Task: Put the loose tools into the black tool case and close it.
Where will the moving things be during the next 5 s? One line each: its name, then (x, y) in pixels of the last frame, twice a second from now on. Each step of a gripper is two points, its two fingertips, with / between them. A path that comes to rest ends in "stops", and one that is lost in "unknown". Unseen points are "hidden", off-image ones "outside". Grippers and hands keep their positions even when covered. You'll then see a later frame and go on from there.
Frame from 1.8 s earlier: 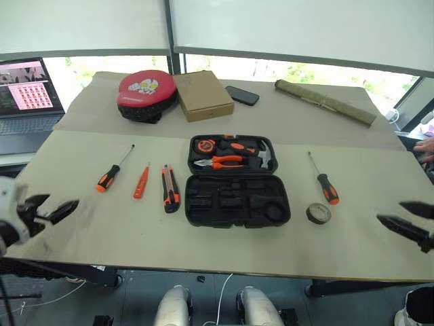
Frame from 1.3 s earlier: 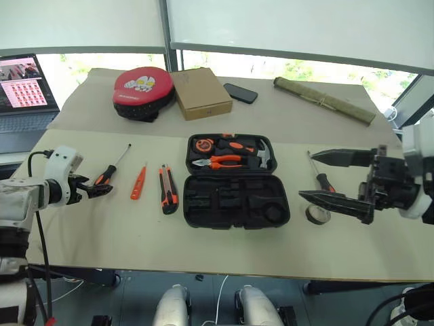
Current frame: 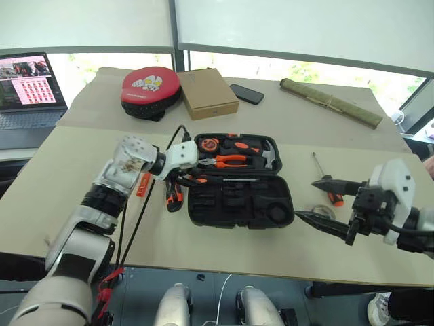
black and orange screwdriver: (212, 180) (217, 182) (222, 183) (221, 183) (223, 182) (224, 178) (224, 177) (224, 178) (224, 179) (221, 178) (220, 179)
left gripper: (201, 177)/(203, 185) (211, 178)/(210, 186) (219, 179)/(216, 187) (221, 179)/(217, 187) (221, 179)/(219, 187) (225, 176)/(222, 184) (229, 175)/(227, 183) (234, 175)/(232, 182) (235, 160)/(233, 172) (228, 144)/(226, 169) (219, 157)/(218, 189)
right gripper: (311, 183)/(294, 212) (313, 183)/(294, 211) (313, 182)/(293, 210) (313, 182)/(293, 209) (312, 181)/(291, 208) (311, 181)/(290, 208) (309, 183)/(289, 209) (310, 184)/(289, 209) (339, 190)/(314, 210) (385, 205)/(354, 214) (363, 194)/(336, 200)

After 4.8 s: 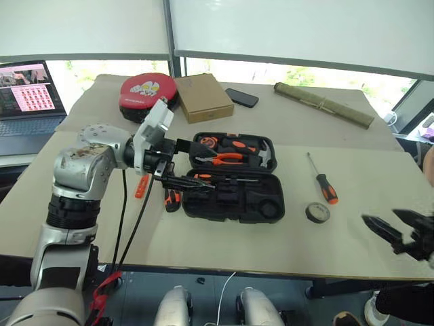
black and orange screwdriver: (325, 184) (328, 185) (313, 184) (280, 184) (254, 183) (253, 186) (252, 186) (252, 186) (251, 186) stops
roll of black tape: (317, 213) (323, 216) (324, 216) (325, 216) (325, 216) (323, 215) stops
left gripper: (217, 155)/(215, 187) (217, 158)/(217, 190) (210, 159)/(211, 191) (201, 163)/(203, 195) (195, 166)/(197, 198) (197, 165)/(199, 197) (199, 162)/(202, 194) stops
right gripper: (392, 210)/(361, 216) (342, 188)/(323, 192) (320, 188)/(310, 191) (287, 182)/(281, 189) (261, 178)/(258, 187) (253, 167)/(245, 184) (247, 177)/(243, 187) (244, 180)/(241, 186) (244, 174)/(241, 180) (241, 181)/(239, 186) (240, 181)/(238, 186)

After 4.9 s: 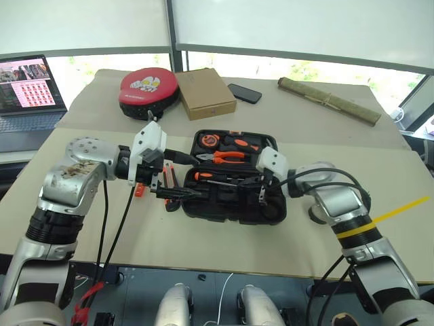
orange voltage tester pen: (142, 181) (142, 181) (141, 181) (143, 180) (144, 179) (138, 173) (190, 177) (211, 186) (215, 190) stops
left gripper: (200, 162)/(202, 194) (201, 162)/(203, 194) (137, 183)/(151, 205) (120, 180)/(140, 190) (139, 171)/(153, 180) (138, 171)/(144, 175) (187, 173)/(186, 181) (208, 181)/(206, 189) (214, 185)/(212, 192) (218, 184)/(215, 190) (222, 184)/(219, 188)
right gripper: (241, 181)/(238, 186) (239, 180)/(236, 185) (248, 168)/(243, 183) (251, 163)/(241, 192) (248, 162)/(234, 198) (258, 164)/(241, 198) (272, 184)/(254, 214) (277, 188)/(257, 216) (277, 186)/(257, 213) (276, 184)/(256, 212) (275, 183)/(255, 210)

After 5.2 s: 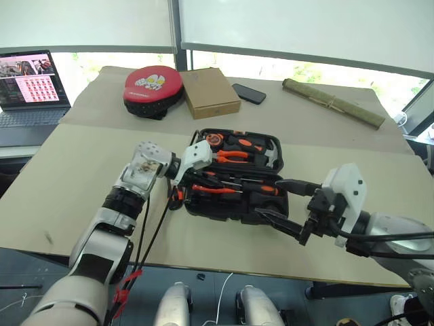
orange and black utility knife: (174, 187) (172, 187) (170, 187) (175, 186) (175, 186) (166, 186) (153, 187) (184, 185) (217, 197) (223, 205) (224, 206)
left gripper: (224, 184)/(220, 187) (211, 178)/(210, 185) (197, 171)/(197, 181) (136, 181)/(154, 196) (161, 171)/(176, 181) (167, 174)/(175, 182) (157, 179)/(164, 184) (186, 180)/(185, 191) (217, 189)/(212, 204) (223, 196)/(220, 207) (225, 186)/(222, 199)
right gripper: (275, 183)/(254, 209) (274, 182)/(254, 208) (273, 181)/(253, 207) (259, 179)/(245, 209) (252, 180)/(237, 211) (251, 184)/(235, 215) (252, 189)/(238, 221) (263, 200)/(248, 231) (266, 202)/(250, 233) (266, 201)/(249, 232) (265, 200)/(249, 230)

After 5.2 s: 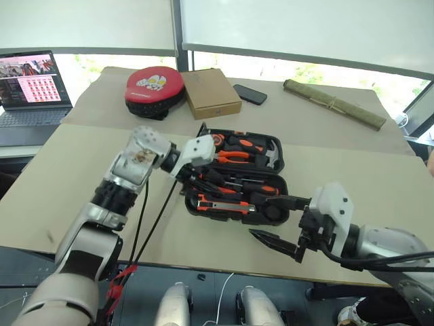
roll of black tape: hidden hidden hidden hidden (324, 217) (320, 215) (322, 216) (296, 206) (276, 206) (275, 211) (274, 211)
left gripper: (226, 183)/(223, 196) (219, 192)/(217, 197) (217, 196)/(215, 200) (218, 195)/(216, 200) (219, 177)/(217, 193) (221, 162)/(218, 195) (225, 165)/(220, 200) (228, 175)/(220, 210) (226, 181)/(218, 216) (200, 164)/(201, 187) (186, 166)/(188, 175)
right gripper: (265, 199)/(248, 230) (265, 196)/(249, 228) (265, 195)/(249, 226) (273, 197)/(256, 226) (321, 211)/(299, 233) (362, 218)/(336, 233) (335, 212)/(317, 222) (296, 202)/(284, 212) (274, 202)/(264, 218) (296, 192)/(284, 204) (297, 184)/(292, 189)

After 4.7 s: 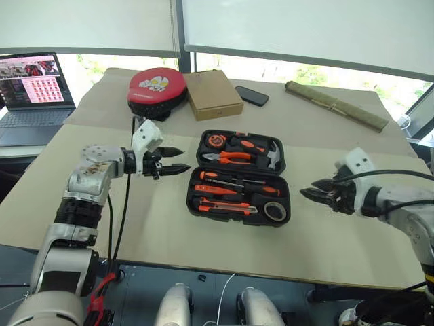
black and orange screwdriver: (222, 178) (220, 177) (216, 195) (213, 200) (211, 201) (212, 200) (214, 199) (217, 195) (216, 194) hidden hidden
black and orange screwdriver: (254, 189) (252, 188) (251, 205) (248, 212) (245, 213) (246, 213) (248, 211) (250, 208) (249, 209) hidden hidden
orange voltage tester pen: (217, 190) (215, 190) (210, 209) (206, 215) (203, 216) (204, 216) (206, 213) (209, 209) (208, 208) hidden hidden
orange and black utility knife: (227, 206) (225, 206) (221, 227) (216, 234) (213, 236) (215, 235) (216, 233) (218, 229) (217, 228) hidden hidden
roll of black tape: (275, 212) (273, 211) (275, 229) (270, 239) (268, 241) (269, 241) (270, 238) (271, 235) (270, 236) hidden hidden
black tool case: (239, 179) (238, 179) (235, 196) (231, 202) (229, 203) (230, 203) (233, 198) (237, 188) (236, 190) (234, 201) (231, 211)
left gripper: (184, 152)/(191, 167) (188, 176)/(186, 180) (180, 202)/(179, 207) (166, 196)/(167, 200) (186, 167)/(186, 171) (191, 167)/(191, 171) (190, 166)/(190, 171) (190, 162)/(190, 167) (189, 165)/(189, 170) (191, 173)/(191, 178) (193, 181)/(193, 185)
right gripper: (311, 183)/(299, 191) (288, 185)/(287, 188) (289, 208)/(289, 213) (297, 215)/(295, 219) (283, 185)/(282, 189) (276, 179)/(275, 183) (279, 178)/(278, 182) (287, 175)/(286, 180) (287, 187)/(286, 192) (280, 209)/(278, 214) (272, 231)/(271, 236)

